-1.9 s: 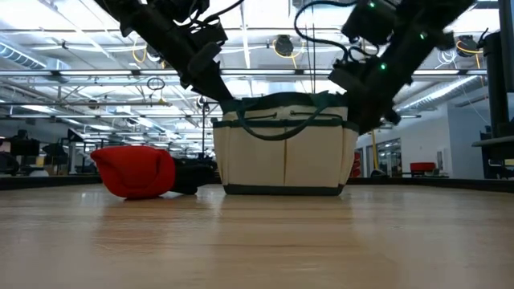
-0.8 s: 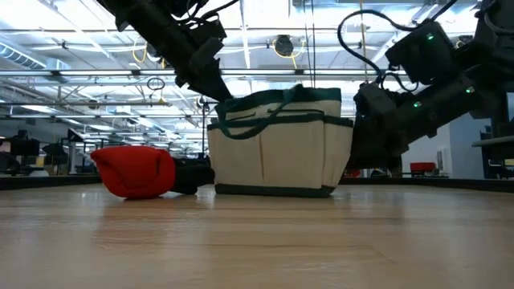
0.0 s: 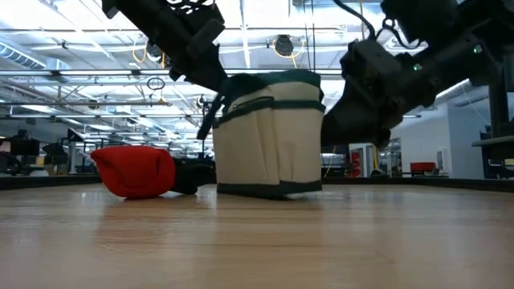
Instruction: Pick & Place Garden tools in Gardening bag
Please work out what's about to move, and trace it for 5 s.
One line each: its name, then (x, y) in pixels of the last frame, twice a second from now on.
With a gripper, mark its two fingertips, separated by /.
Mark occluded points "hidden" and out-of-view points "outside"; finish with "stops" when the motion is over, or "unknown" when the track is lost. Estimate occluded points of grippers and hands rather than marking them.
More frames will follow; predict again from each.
beige and green gardening bag: (269, 135) (272, 136) (273, 133) (271, 132) (273, 132) (274, 132) (274, 132) (270, 132) (254, 132) (238, 132) (228, 133)
red and black gardening gloves: (149, 172) (149, 172) (149, 172) (149, 172) (149, 172) (149, 172) (149, 172) (148, 172) (141, 171) stops
robot's left gripper: (231, 92)/(234, 91) (232, 93)/(235, 92) (235, 101)/(236, 101) (228, 101)/(228, 102) (218, 93)/(218, 88) (225, 111)/(226, 108) (224, 111)/(225, 110) (223, 107)/(223, 107) (204, 83)/(204, 83) (199, 85)/(199, 85) (203, 96)/(203, 96)
robot's right gripper: (312, 132)/(316, 141) (317, 137)/(320, 143) (320, 128)/(320, 137) (324, 109)/(322, 121) (338, 49)/(333, 67) (308, 8)/(308, 16) (266, 62)/(266, 62) (249, 107)/(249, 107) (259, 137)/(259, 137) (255, 129)/(255, 129) (234, 95)/(234, 95)

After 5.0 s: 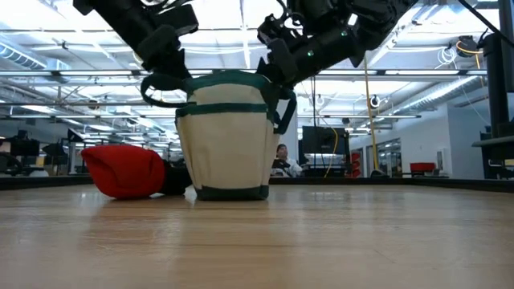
beige and green gardening bag: (228, 133) (228, 133) (228, 133) (228, 133) (228, 133) (226, 133) (224, 133) (222, 135) stops
robot's left gripper: (203, 96)/(203, 96) (201, 97)/(201, 97) (198, 101)/(198, 100) (214, 60)/(214, 59) (225, 104)/(225, 104) (209, 123)/(209, 123) (222, 104)/(222, 104) (209, 132)/(209, 132) (205, 146)/(205, 146) (207, 110)/(207, 110) (176, 67)/(175, 66)
robot's right gripper: (234, 95)/(234, 95) (237, 101)/(237, 101) (237, 101)/(237, 101) (237, 101)/(237, 101) (244, 102)/(244, 102) (250, 103)/(250, 103) stops

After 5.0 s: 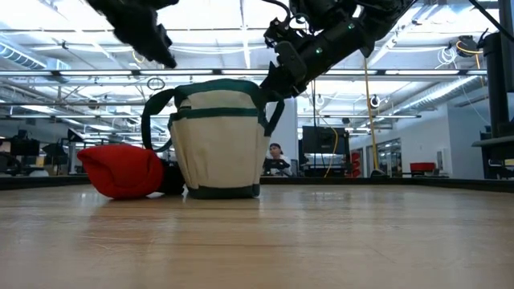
red and black gardening gloves: (135, 171) (135, 171) (135, 171) (135, 172) (129, 174) (102, 162) (72, 137) (49, 128) (106, 82) (180, 40) (215, 59)
robot's left gripper: (176, 67)/(175, 66) (133, 87)/(131, 84) (116, 105)/(116, 95) (125, 144)/(126, 139) (123, 170)/(122, 169) (96, 147)/(96, 147) (52, 112)/(52, 112) (22, 105)/(22, 105) (87, 69)/(87, 69) (171, 4)/(171, 4) (199, 46)/(199, 46)

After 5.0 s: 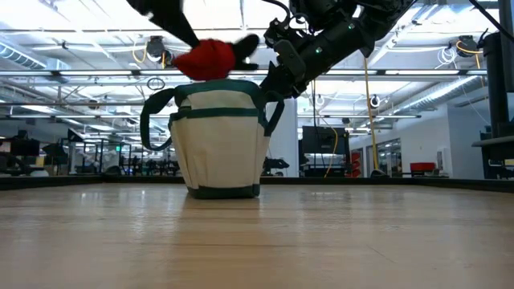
beige and green gardening bag: (218, 136) (219, 136) (220, 135) (223, 135) (230, 133) (227, 132) (221, 130) (220, 130) (210, 132) (198, 134) (199, 136)
red and black gardening gloves: (215, 59) (217, 73) (218, 87) (219, 95) hidden hidden hidden hidden hidden hidden hidden
robot's left gripper: (199, 46)/(199, 46) (211, 96)/(211, 96) (204, 108)/(204, 108) (212, 108)/(211, 108) (223, 102)/(222, 103) (219, 70)/(218, 70) (221, 98)/(221, 97) (215, 108)/(214, 107) (213, 113)/(213, 113) (233, 102)/(233, 102) (244, 93)/(244, 93)
robot's right gripper: (250, 103)/(250, 103) (250, 103)/(250, 103) (250, 99)/(250, 99) (235, 75)/(235, 75) (242, 103)/(242, 103) (247, 113)/(247, 113) (239, 100)/(239, 100) (238, 98)/(238, 98) (237, 96)/(237, 96) (226, 74)/(226, 74) (235, 93)/(235, 93)

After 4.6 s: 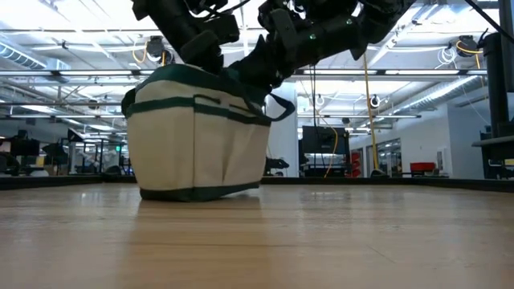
beige and green gardening bag: (196, 134) (200, 136) (205, 138) (207, 139) (207, 138) (206, 140) (206, 142) (198, 144) (201, 144) (199, 144) (197, 144)
red and black gardening gloves: hidden hidden hidden hidden (229, 102) (229, 105) (229, 109) (225, 115) stops
robot's left gripper: (234, 101)/(234, 101) (245, 92)/(245, 92) (255, 82)/(255, 82) (257, 79)/(257, 79) (255, 88)/(255, 88) (262, 80)/(262, 80) (253, 91)/(253, 91) (249, 98)/(249, 98) (255, 84)/(255, 84) (234, 114)/(234, 114) (222, 121)/(222, 121)
robot's right gripper: (227, 75)/(227, 75) (237, 97)/(237, 97) (244, 106)/(244, 106) (250, 116)/(250, 116) (246, 78)/(246, 78) (246, 95)/(246, 95) (251, 115)/(251, 115) (251, 117)/(251, 117) (253, 130)/(253, 130) (248, 120)/(248, 120) (250, 106)/(250, 106)

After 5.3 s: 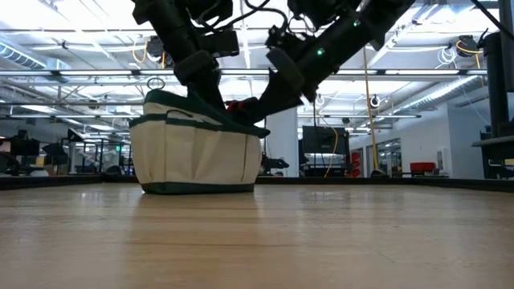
robot's left gripper: (222, 120)/(222, 120) (222, 120)/(222, 120) (223, 120)/(223, 120) (204, 131)/(204, 131) (215, 136)/(215, 136) (227, 126)/(225, 125) (234, 83)/(231, 78) (268, 88)/(269, 85) (253, 108)/(253, 107) (244, 112)/(244, 112) (238, 114)/(238, 114)
robot's right gripper: (256, 113)/(261, 114) (251, 133)/(259, 136) (255, 140)/(257, 140) (252, 93)/(252, 93) (254, 83)/(254, 83) (258, 89)/(258, 89) (259, 91)/(259, 91) (259, 92)/(259, 92) (260, 93)/(260, 93) (262, 95)/(262, 95) (265, 98)/(265, 98)

